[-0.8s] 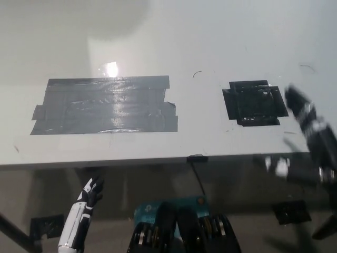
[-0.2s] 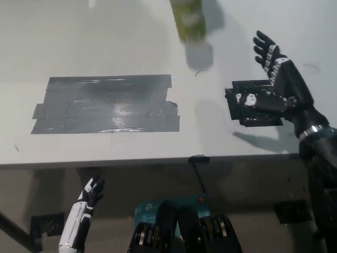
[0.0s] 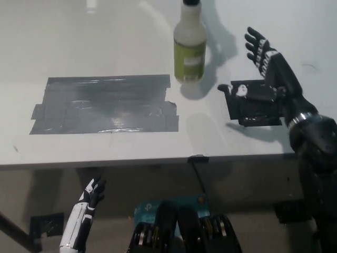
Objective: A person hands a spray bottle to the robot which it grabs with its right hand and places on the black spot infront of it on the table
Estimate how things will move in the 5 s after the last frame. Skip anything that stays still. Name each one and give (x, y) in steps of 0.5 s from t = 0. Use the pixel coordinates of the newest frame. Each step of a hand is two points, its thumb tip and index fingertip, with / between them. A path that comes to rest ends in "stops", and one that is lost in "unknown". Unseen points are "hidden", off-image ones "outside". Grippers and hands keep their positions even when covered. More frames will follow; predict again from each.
spray bottle with green label: (190, 38) (200, 46) (188, 45) (186, 42) (183, 42) (186, 47) (218, 45) (247, 56) (262, 74) (257, 73) (257, 75)
left robot hand: (100, 176)/(105, 181) (101, 182)/(106, 188) (101, 183)/(106, 189) (100, 183)/(106, 188) (100, 183)/(105, 188) (100, 182)/(106, 187) (101, 181)/(107, 186) (102, 180)/(107, 185) (102, 180)/(107, 184) (102, 179)/(108, 184) (103, 176)/(108, 181)
right robot hand: (219, 87)/(249, 28) (197, 84)/(225, 34) (170, 84)/(202, 46) (165, 77)/(196, 42) (161, 70)/(188, 42) (163, 68)/(188, 50) (191, 63)/(219, 48) (219, 73)/(248, 61) (235, 90)/(263, 80) (235, 91)/(261, 79) (238, 104)/(264, 83)

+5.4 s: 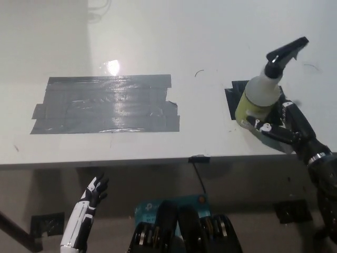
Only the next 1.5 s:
spray bottle with green label: (263, 89) (261, 85) (259, 84) (256, 85)
right robot hand: (247, 118)/(275, 87) (265, 133)/(282, 96) (272, 176)/(293, 125) (248, 241)/(270, 175)

